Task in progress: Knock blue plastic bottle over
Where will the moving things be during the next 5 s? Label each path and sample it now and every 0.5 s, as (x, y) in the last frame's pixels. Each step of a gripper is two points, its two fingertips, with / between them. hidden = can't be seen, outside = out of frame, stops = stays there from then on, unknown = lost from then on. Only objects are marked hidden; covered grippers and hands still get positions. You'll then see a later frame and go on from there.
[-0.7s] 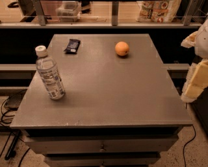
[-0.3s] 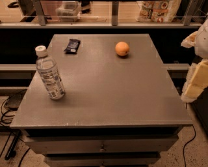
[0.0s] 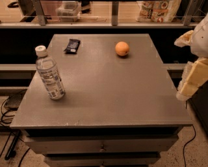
robot gripper: (180, 98)/(176, 43) (153, 94)/(147, 44) (145, 92)/(138, 44) (144, 92)/(138, 44) (131, 91)/(125, 44) (111, 90)/(107, 44) (99, 90)/(97, 45) (85, 89)/(86, 47) (71, 86)/(73, 47) (57, 83)/(60, 48) (44, 81)/(45, 52)

